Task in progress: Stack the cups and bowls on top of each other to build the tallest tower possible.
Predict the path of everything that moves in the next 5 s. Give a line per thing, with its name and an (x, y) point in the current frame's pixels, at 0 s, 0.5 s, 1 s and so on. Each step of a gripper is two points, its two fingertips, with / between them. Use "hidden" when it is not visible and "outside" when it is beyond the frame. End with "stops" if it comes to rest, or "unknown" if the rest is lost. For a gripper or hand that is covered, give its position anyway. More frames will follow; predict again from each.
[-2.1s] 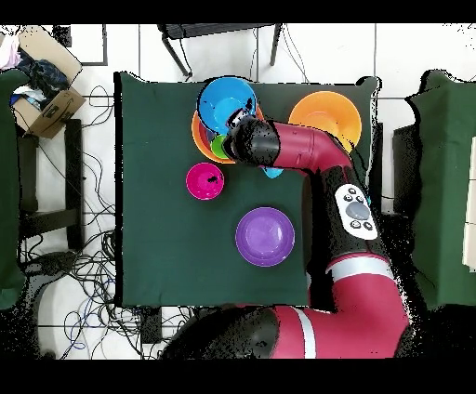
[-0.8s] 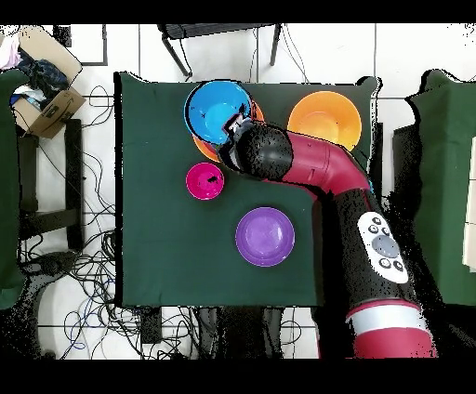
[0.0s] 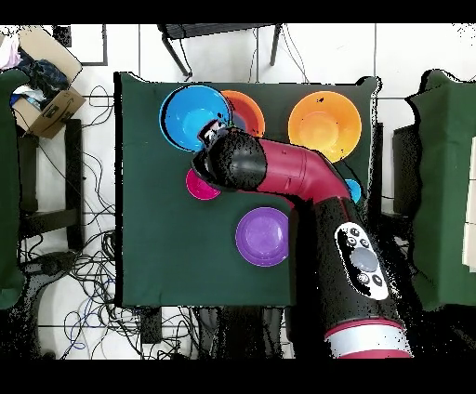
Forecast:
blue bowl: (196, 119) (204, 118) (212, 117) (213, 121) (213, 123) (216, 119) (218, 114) (225, 107) (237, 101) (236, 109) (228, 121)
gripper: (223, 135)/(223, 135) (231, 135)/(231, 135) (238, 135)/(238, 135) (238, 139)/(238, 139) (237, 140)/(237, 140) (241, 136)/(241, 136) (243, 132)/(243, 132) (248, 126)/(248, 126) (264, 118)/(264, 118) (263, 124)/(263, 124) (252, 137)/(252, 137)

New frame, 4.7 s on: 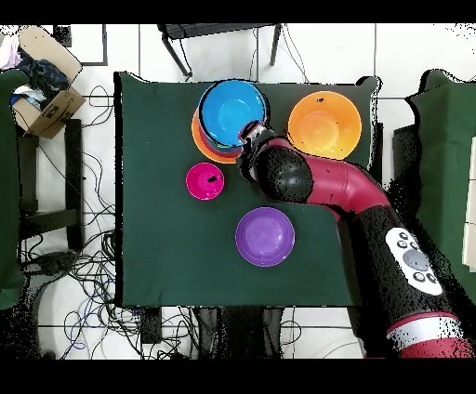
blue bowl: (234, 114) (225, 126) (224, 126) (224, 121) (223, 120) (223, 121) (220, 127) (219, 130) (219, 131) (225, 128) (229, 127)
gripper: (258, 129)/(258, 129) (249, 141)/(249, 141) (248, 141)/(248, 141) (249, 137)/(249, 137) (249, 136)/(249, 136) (249, 136)/(249, 136) (244, 142)/(244, 142) (242, 146)/(242, 146) (242, 146)/(242, 146) (248, 145)/(248, 145) (254, 143)/(254, 143)

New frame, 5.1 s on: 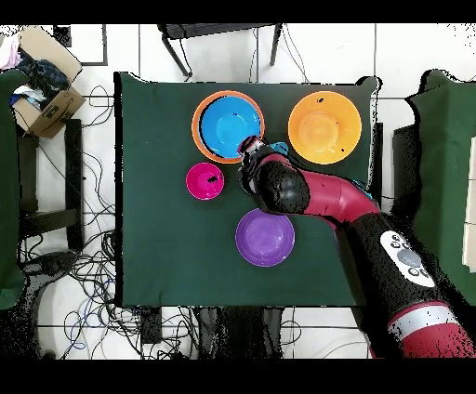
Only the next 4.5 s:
gripper: (254, 143)/(254, 143) (253, 142)/(253, 142) (251, 142)/(251, 142) (251, 143)/(251, 143) (250, 143)/(250, 143) (246, 137)/(256, 147) (247, 135)/(258, 145) (248, 129)/(258, 140) (253, 129)/(264, 140) (260, 124)/(273, 136)

